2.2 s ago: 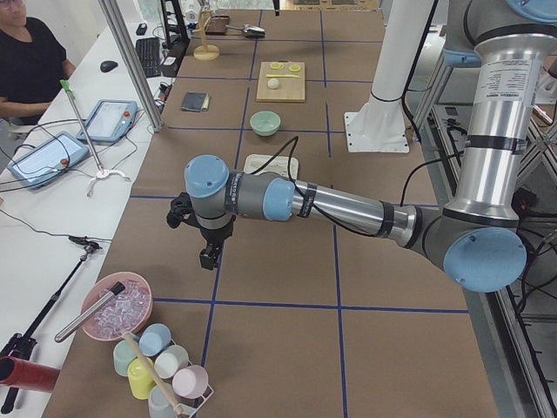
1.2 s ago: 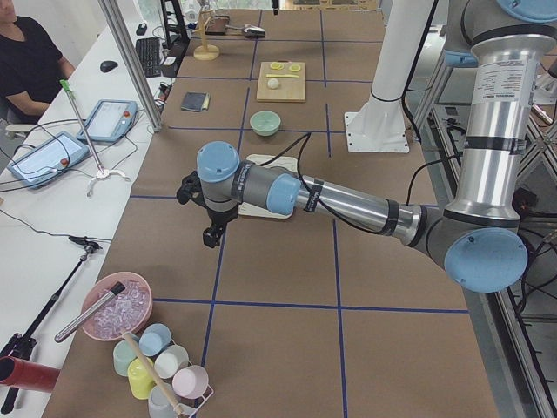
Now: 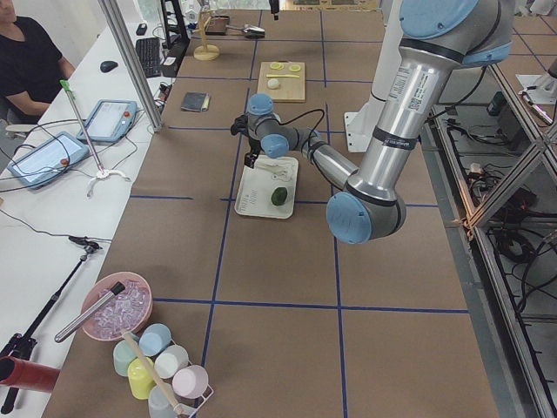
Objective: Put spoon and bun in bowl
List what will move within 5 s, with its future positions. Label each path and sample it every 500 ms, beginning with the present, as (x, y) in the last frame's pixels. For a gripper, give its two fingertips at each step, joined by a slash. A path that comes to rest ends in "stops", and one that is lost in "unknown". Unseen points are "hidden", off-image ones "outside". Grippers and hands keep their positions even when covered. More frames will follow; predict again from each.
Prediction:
white spoon: (275, 170) (275, 170) (275, 170) (274, 166) (271, 157) (268, 147) (265, 138) (262, 129) (259, 120) hidden hidden
left gripper: (246, 165)/(252, 167) (254, 168)/(260, 171) (257, 168)/(263, 172) (258, 165)/(264, 168) (258, 155)/(264, 158) (258, 146)/(263, 149) (258, 136)/(263, 139) (258, 126)/(262, 129) (256, 118)/(261, 120) (240, 129)/(245, 132) (233, 135)/(238, 139)
right gripper: (275, 20)/(278, 20) (274, 21)/(277, 21) (274, 22)/(277, 22) (274, 23)/(277, 23) (274, 22)/(277, 22) (274, 22)/(277, 22) (274, 23)/(276, 23) (273, 24)/(276, 24) (272, 27)/(276, 27) (270, 56)/(273, 56) (269, 71)/(273, 71)

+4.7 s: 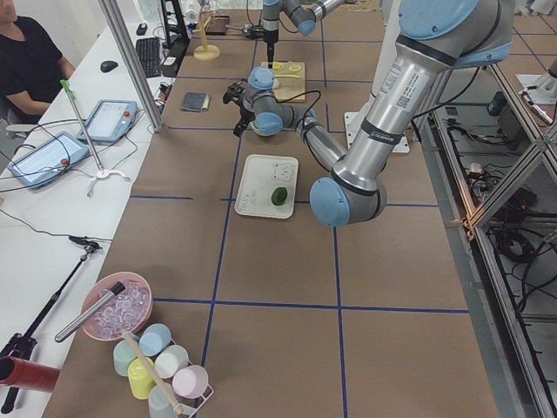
white bun: (273, 84) (273, 84) hidden hidden hidden hidden hidden hidden hidden (267, 122) (267, 122)
left gripper: (234, 133)/(239, 137) (232, 137)/(237, 141) (231, 139)/(236, 143) (232, 139)/(237, 143) (232, 139)/(237, 143) (232, 142)/(237, 146) (232, 147)/(237, 151) (229, 156)/(234, 160) (218, 178)/(224, 182) (207, 205)/(214, 210) (197, 255)/(205, 260)
right gripper: (269, 67)/(272, 67) (270, 74)/(273, 74) (269, 79)/(274, 79) (269, 82)/(274, 82) (268, 84)/(273, 84) (267, 92)/(273, 92) (266, 102)/(271, 103) (265, 104)/(270, 104) (265, 79)/(270, 79) (267, 53)/(270, 54) (274, 27)/(277, 27)

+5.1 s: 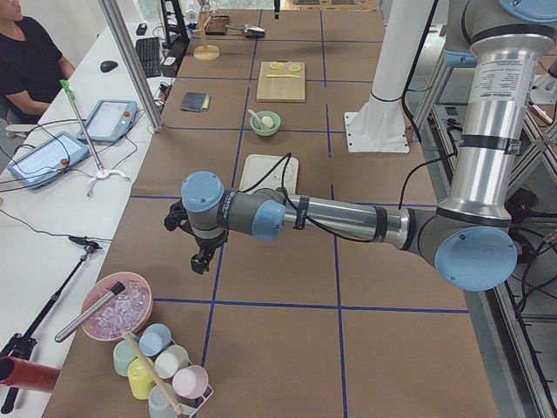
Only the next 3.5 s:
left gripper: (194, 269)/(202, 273) (199, 273)/(207, 276) (204, 276)/(211, 279) (209, 279)/(216, 282) (209, 272)/(216, 275) (210, 265)/(217, 268) (210, 259)/(217, 263) (206, 265)/(213, 269)

